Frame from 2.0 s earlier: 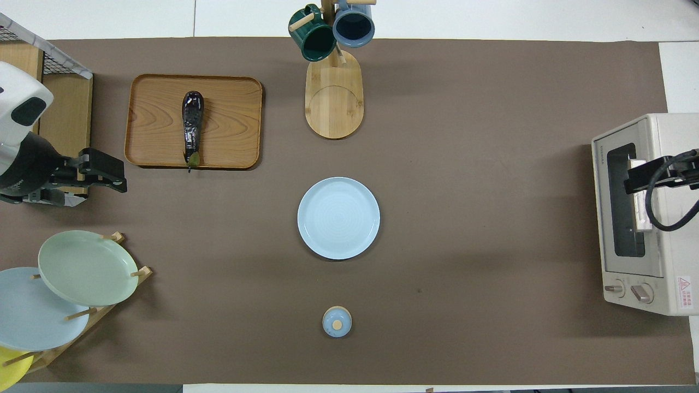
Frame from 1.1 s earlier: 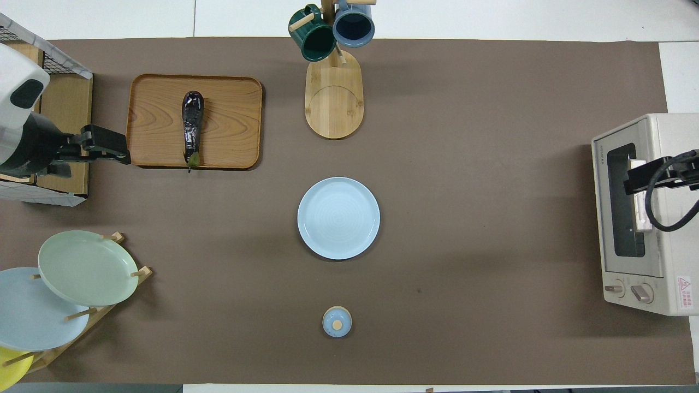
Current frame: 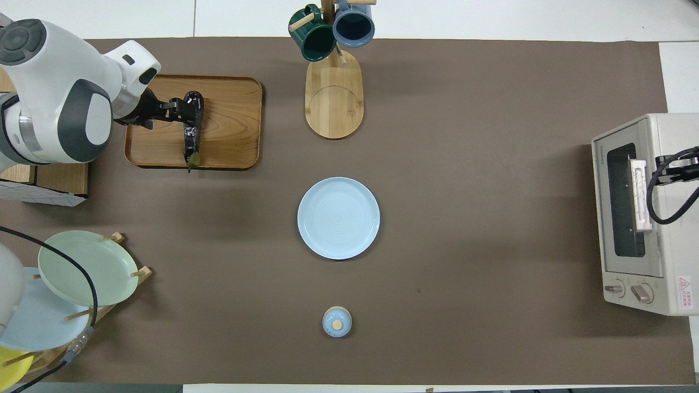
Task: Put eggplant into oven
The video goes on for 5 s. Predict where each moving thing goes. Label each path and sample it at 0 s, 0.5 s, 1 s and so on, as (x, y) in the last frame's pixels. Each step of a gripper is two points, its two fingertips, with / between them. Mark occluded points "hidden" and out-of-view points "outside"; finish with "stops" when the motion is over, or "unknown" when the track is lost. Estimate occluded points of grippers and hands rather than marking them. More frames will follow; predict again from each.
dark purple eggplant: (192, 128) (192, 128) (192, 128) (191, 126) (201, 134) (273, 180) (326, 222) (333, 227) stops
oven door with glass window: (627, 200) (627, 200) (627, 200) (627, 200) (612, 200) (591, 201) (576, 203) (570, 204) stops
robot's left gripper: (190, 117)/(151, 120) (194, 110)/(157, 110) (211, 122)/(178, 120) (200, 122)/(186, 121) (202, 123)/(186, 124) (280, 163)/(263, 166) (336, 210)/(320, 212) (340, 217)/(325, 219) (343, 207)/(308, 213) (280, 171)/(237, 180) (178, 148)/(129, 155)
robot's right gripper: (663, 180)/(662, 180) (656, 191)/(655, 191) (648, 198)/(647, 198) (645, 201)/(644, 201) (613, 201)/(613, 201) (569, 201)/(568, 201) (540, 202)/(540, 202) (530, 203)/(530, 203) (526, 204)/(525, 204) (524, 205)/(523, 205) (505, 202)/(504, 202)

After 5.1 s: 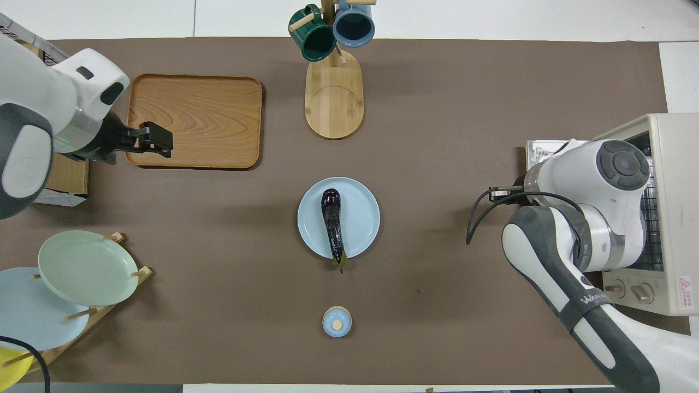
dark purple eggplant: (333, 227) (333, 227) hidden hidden (333, 227) (336, 229) (350, 230) (382, 217) (477, 206) hidden hidden
light blue plate: (339, 218) (339, 218) (339, 218) (339, 218) (339, 218) (342, 221) (355, 224) (385, 216) (476, 208) (550, 200) (604, 190)
robot's left gripper: (168, 149)/(118, 156) (129, 174)/(72, 181) (131, 181)/(71, 187) (118, 180)/(60, 189) (123, 183)/(65, 188) (124, 183)/(66, 188) (122, 183)/(64, 188) stops
robot's right gripper: (506, 201)/(500, 201) (446, 194)/(420, 195) (355, 206)/(333, 205) (310, 216)/(291, 216) (310, 231)/(292, 232) (310, 234)/(301, 234) (317, 233)/(315, 233) (348, 221)/(347, 221) (438, 204)/(437, 204) (529, 204)/(528, 204) (581, 197)/(580, 198)

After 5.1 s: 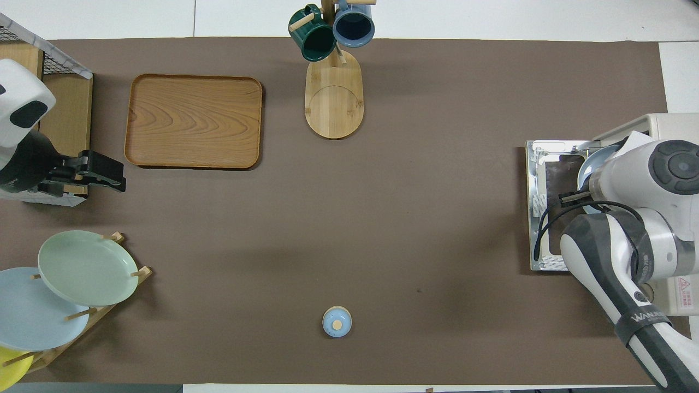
light blue plate: (618, 188) (618, 188) (617, 189) (618, 189) (619, 190) (619, 190) (620, 190) (624, 190) hidden (659, 190) (659, 190)
oven door with glass window: (566, 205) (566, 205) (566, 205) (566, 205) (566, 205) (566, 205) (566, 205) (571, 204) (606, 200) (627, 200) (627, 200)
robot's right gripper: (581, 199)/(580, 199) (585, 203)/(574, 205) (586, 202)/(575, 204) (543, 190)/(543, 190) (512, 190)/(512, 190) (512, 193)/(512, 193) (518, 198)/(518, 198) (530, 197)/(530, 197) (599, 190)/(599, 190) (645, 192)/(644, 192) (644, 169)/(644, 169)

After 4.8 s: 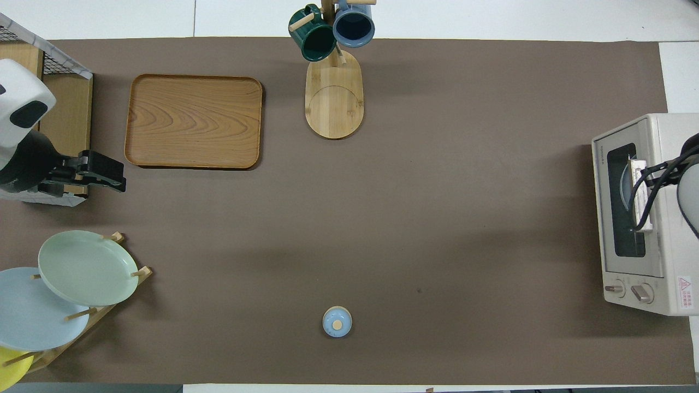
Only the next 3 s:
robot's right gripper: (662, 175)/(662, 175) (643, 168)/(623, 171) (668, 176)/(609, 180) (670, 174)/(610, 177) (672, 172)/(612, 176) (673, 174)/(613, 178) (685, 174)/(623, 177)

